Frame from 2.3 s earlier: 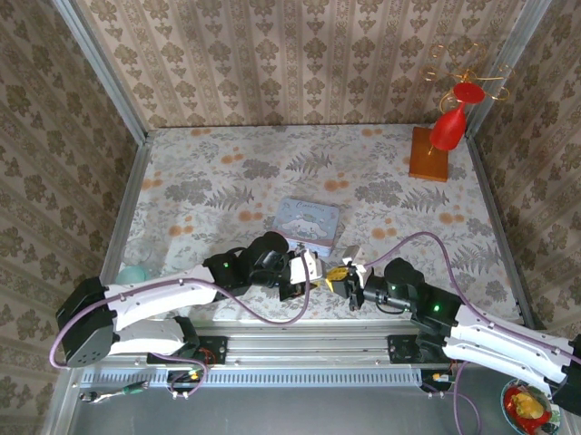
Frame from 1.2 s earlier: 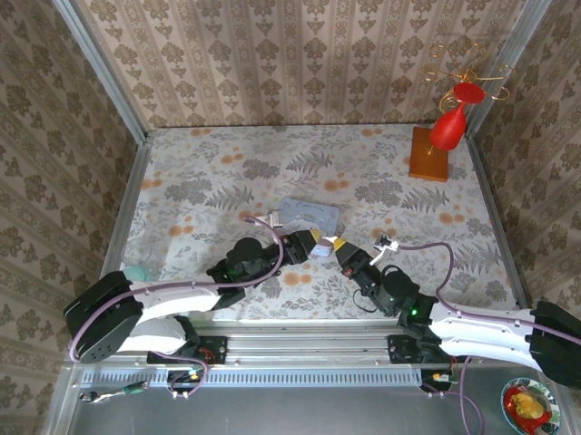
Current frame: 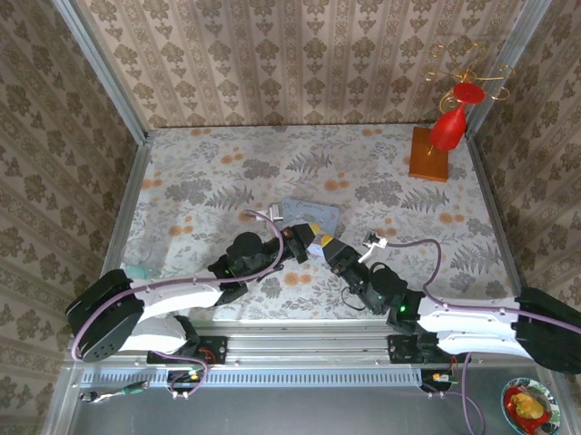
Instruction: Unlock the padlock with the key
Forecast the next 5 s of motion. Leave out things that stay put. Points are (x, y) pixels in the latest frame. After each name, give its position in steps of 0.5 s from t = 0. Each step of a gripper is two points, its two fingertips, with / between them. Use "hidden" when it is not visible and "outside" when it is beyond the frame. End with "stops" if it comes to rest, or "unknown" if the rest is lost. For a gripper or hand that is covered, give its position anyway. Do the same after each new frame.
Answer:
small silver key: (320, 237) (325, 242) (325, 243) (324, 243) (324, 244) (324, 244) (326, 244) (331, 250) (326, 266) stops
robot's left gripper: (318, 226)/(318, 226) (317, 227)/(317, 227) (321, 228)/(321, 228) (324, 230)/(324, 230) (326, 231)/(326, 231) (327, 231)/(327, 231) (320, 232)/(325, 233) (280, 239)/(293, 238) (285, 254)/(301, 254) (301, 240)/(317, 240) (299, 242)/(314, 245)
robot's right gripper: (325, 237)/(328, 238) (332, 239)/(340, 237) (324, 249)/(328, 247) (326, 249)/(329, 247) (327, 248)/(328, 247) (327, 247)/(328, 247) (329, 248)/(329, 248) (334, 256)/(334, 257) (329, 269)/(329, 270) (329, 269)/(329, 269) (335, 268)/(335, 268)

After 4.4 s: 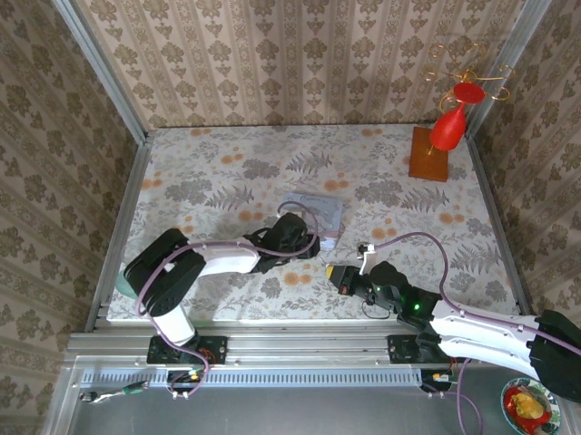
light blue cartoon tin box: (311, 221) (313, 219) (314, 217) (318, 219) (322, 221) (323, 221) (325, 223) (327, 225) (328, 225) (328, 225) (334, 230)
small silver key: (326, 266) (329, 266) (331, 266) (334, 262) (330, 262) (329, 258) (332, 257) stops
robot's left gripper: (299, 242)/(315, 242) (298, 243)/(314, 245) (307, 244)/(314, 246) (316, 247)/(318, 247) (321, 247)/(323, 246) (325, 242)/(326, 241) (327, 242)/(328, 241) (327, 243)/(329, 242) (329, 245)/(331, 243) (330, 244)/(331, 243) (335, 248)/(337, 247)
robot's right gripper: (329, 269)/(329, 269) (334, 268)/(334, 268) (335, 269)/(335, 269) (338, 269)/(339, 269) (333, 269)/(334, 269) (332, 265)/(332, 265) (335, 261)/(335, 262) stops

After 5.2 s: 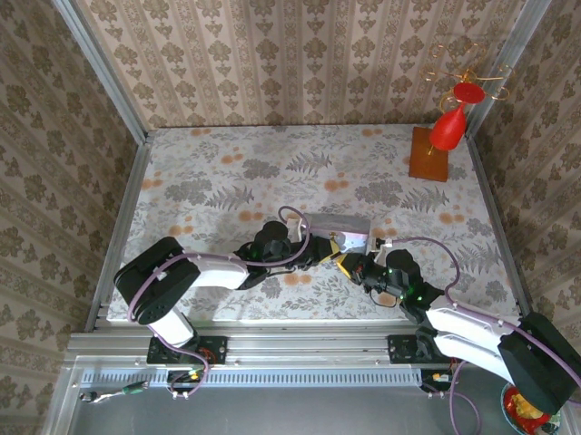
light blue cartoon tin box: (338, 234) (335, 230) (331, 227) (326, 229) stops
small black padlock: (335, 252) (331, 249) (320, 247) (306, 252) (303, 253) (302, 253) (302, 253) hidden (302, 253) stops
small silver key: (337, 256) (337, 255) (340, 259) (339, 261) (336, 263) (330, 264) (326, 268) (324, 271) (324, 270) (323, 265) (320, 263)
robot's left gripper: (337, 250)/(338, 249) (332, 248)/(333, 247) (319, 247)/(321, 247) (301, 254)/(308, 255) (301, 256)/(309, 265) (319, 270)/(322, 279) (323, 273)/(326, 278) (322, 264)/(325, 272) (322, 267)/(324, 273) (311, 273)/(315, 284) (316, 264)/(319, 272)
robot's right gripper: (338, 260)/(338, 260) (339, 258)/(340, 259) (341, 262)/(341, 263) (342, 264)/(343, 265) (341, 262)/(341, 262) (333, 264)/(333, 264) (329, 268)/(329, 268) (327, 272)/(327, 272) (327, 272)/(327, 271) (328, 264)/(328, 264) (323, 264)/(323, 264)

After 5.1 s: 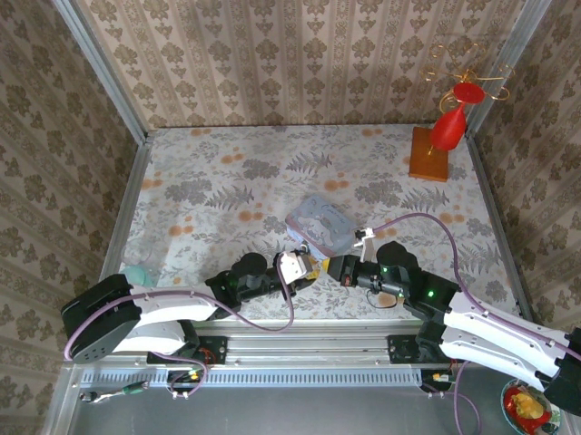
small silver key: (320, 263) (320, 262) (320, 262) (323, 260) (327, 262) (326, 265) (325, 267) (326, 269) (327, 269) (329, 267) (331, 261)
robot's left gripper: (316, 263)/(319, 271) (314, 259)/(318, 269) (316, 262)/(319, 267) (319, 266)/(319, 267) (316, 267)/(317, 268) (320, 268)/(321, 269) (323, 272)/(323, 273) (324, 271)/(324, 272) (324, 271)/(324, 272) (300, 239)/(313, 257) (309, 239)/(319, 243)
robot's right gripper: (323, 263)/(324, 263) (324, 262)/(324, 262) (323, 265)/(324, 265) (326, 262)/(330, 264) (331, 265)/(337, 268) (328, 268)/(332, 272) (325, 267)/(330, 272) (329, 269)/(334, 274) (329, 270)/(329, 271) (335, 265)/(335, 265) (335, 255)/(335, 255)

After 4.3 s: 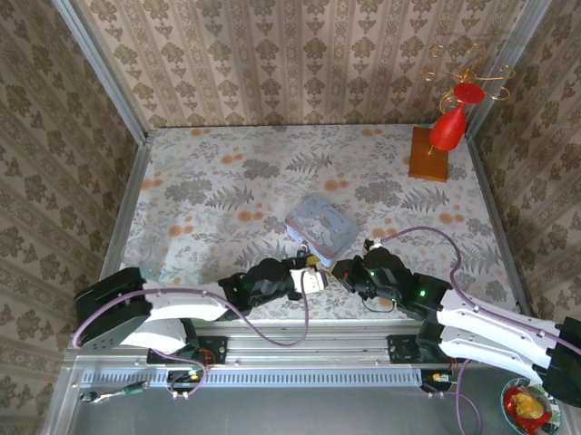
small silver key: (328, 269) (330, 263) (333, 257) (335, 252) (336, 250) (336, 250) (333, 249) (332, 248) (331, 247) (322, 247) (325, 244)
robot's left gripper: (319, 260)/(323, 274) (297, 231)/(309, 240) (319, 241)/(327, 243) (329, 239)/(334, 240) (336, 240)/(340, 241) (328, 238)/(334, 238) (328, 239)/(335, 239) (331, 243)/(334, 243) (332, 240)/(332, 240) (330, 234)/(331, 234) (329, 230)/(329, 230)
robot's right gripper: (331, 270)/(332, 270) (334, 258)/(334, 258) (340, 251)/(341, 251) (340, 251)/(340, 251) (341, 251)/(341, 250) (341, 251)/(341, 251) (339, 250)/(340, 250) (338, 250)/(339, 250) (338, 248)/(340, 248) (323, 250)/(328, 249) (324, 248)/(326, 248)

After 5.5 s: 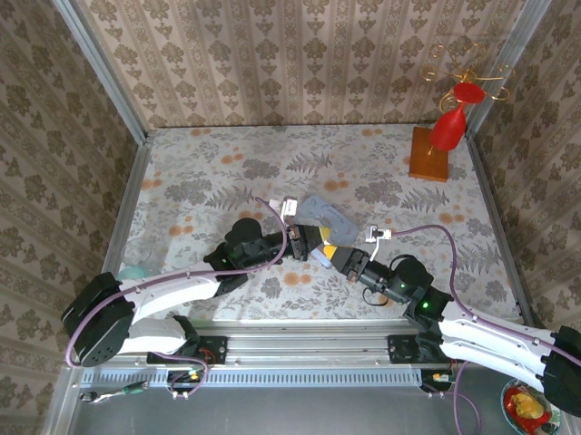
light blue cartoon tin box: (322, 229) (322, 229) (322, 229) (322, 229) (326, 224) (330, 219) (328, 217) (324, 215) (322, 210) (326, 211) (327, 211)
small black padlock: (302, 253) (302, 253) (302, 253) (302, 253) (309, 247) (315, 243) (319, 241) (328, 239) (327, 235) stops
small silver key: (326, 244) (323, 248) (317, 261) (322, 262) (330, 254) (335, 247) stops
robot's left gripper: (329, 230)/(329, 230) (321, 232)/(323, 232) (277, 243)/(291, 243) (285, 251)/(301, 255) (297, 244)/(313, 249) (314, 241)/(322, 244) (324, 242)/(326, 242) (330, 240)/(332, 239) (328, 234)/(330, 232) (334, 231)/(335, 229) (332, 232)/(333, 230)
robot's right gripper: (325, 248)/(326, 248) (325, 251)/(326, 251) (318, 272)/(319, 272) (324, 270)/(325, 270) (334, 255)/(335, 255) (338, 251)/(339, 251) (341, 247)/(341, 247) (341, 245)/(341, 245) (343, 253)/(343, 253) (338, 251)/(338, 251) (338, 250)/(339, 250)

